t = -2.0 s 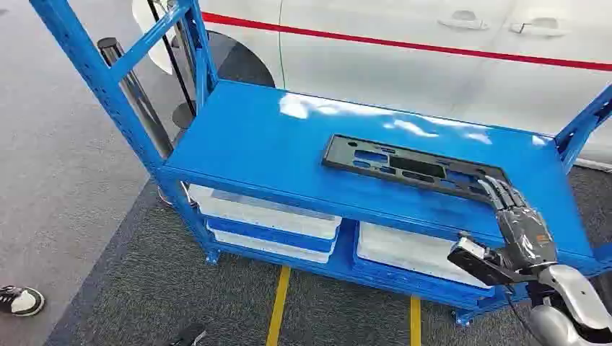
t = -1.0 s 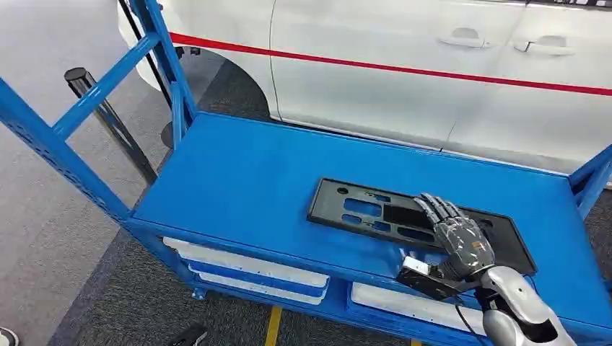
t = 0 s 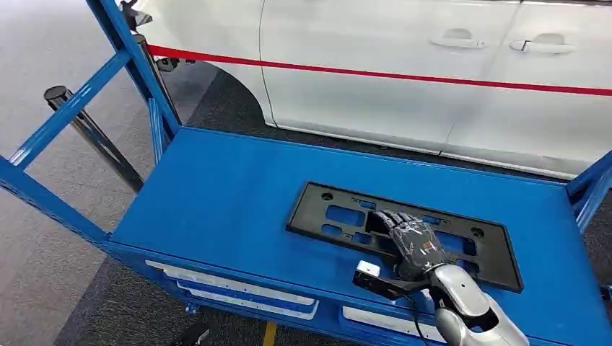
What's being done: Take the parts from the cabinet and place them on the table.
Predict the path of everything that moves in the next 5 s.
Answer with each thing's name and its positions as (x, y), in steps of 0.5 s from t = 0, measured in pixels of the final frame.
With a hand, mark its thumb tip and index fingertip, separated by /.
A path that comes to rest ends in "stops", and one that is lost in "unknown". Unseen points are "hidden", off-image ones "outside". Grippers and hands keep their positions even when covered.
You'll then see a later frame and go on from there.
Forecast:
black plastic license plate bracket: (404, 235) (410, 237) (419, 234) (496, 206) (498, 219) (502, 227) (503, 234) (449, 209) (446, 206) (451, 212) (458, 212)
right robot hand: (387, 258)/(375, 213) (400, 252)/(388, 226) (408, 247)/(399, 218) (493, 240)/(490, 195) (499, 254)/(493, 211) (507, 264)/(501, 221) (510, 273)/(505, 230) (451, 245)/(446, 205) (447, 240)/(441, 200) (452, 246)/(445, 205) (457, 247)/(449, 206)

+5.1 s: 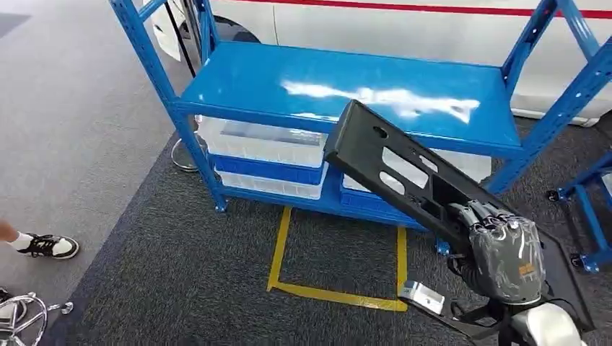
black plastic license plate bracket: (459, 212) (465, 216) (498, 217) (537, 216) (544, 209) (540, 211) (540, 213) (527, 209) (486, 197) (475, 190) (474, 183)
right robot hand: (458, 247)/(450, 205) (466, 252)/(460, 209) (505, 261)/(500, 216) (551, 270)/(547, 224) (556, 263)/(554, 218) (550, 265)/(548, 219) (548, 264)/(546, 218) (533, 258)/(532, 213) (491, 243)/(486, 199) (483, 237)/(476, 193) (481, 229)/(475, 185)
human hand on the left: outside outside outside (11, 49)/(21, 51) (24, 47)/(31, 49) (32, 38)/(40, 40) (8, 43)/(15, 44) outside outside outside outside

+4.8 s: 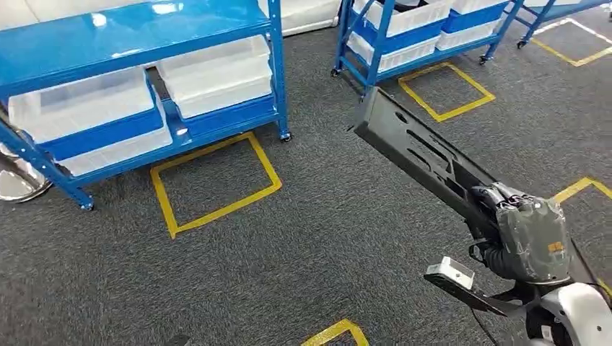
black plastic license plate bracket: (471, 185) (478, 179) (548, 194) (580, 198) (580, 200) (589, 202) (601, 203) (604, 197) (606, 191) (608, 191) (608, 206)
right robot hand: (479, 232)/(472, 188) (485, 225)/(479, 180) (569, 255)/(573, 206) outside outside outside outside outside outside outside outside

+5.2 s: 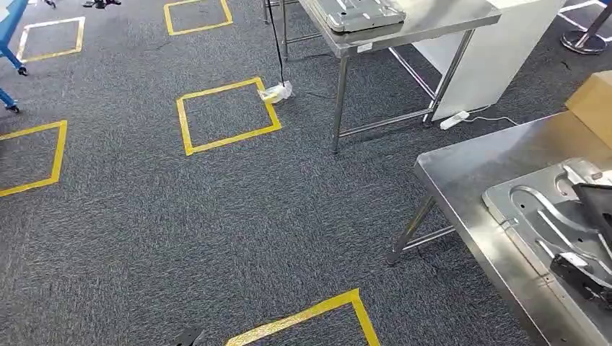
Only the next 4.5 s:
right robot hand: outside (535, 220)/(560, 148) (486, 243)/(513, 174) (447, 260)/(465, 193) outside outside outside outside outside outside

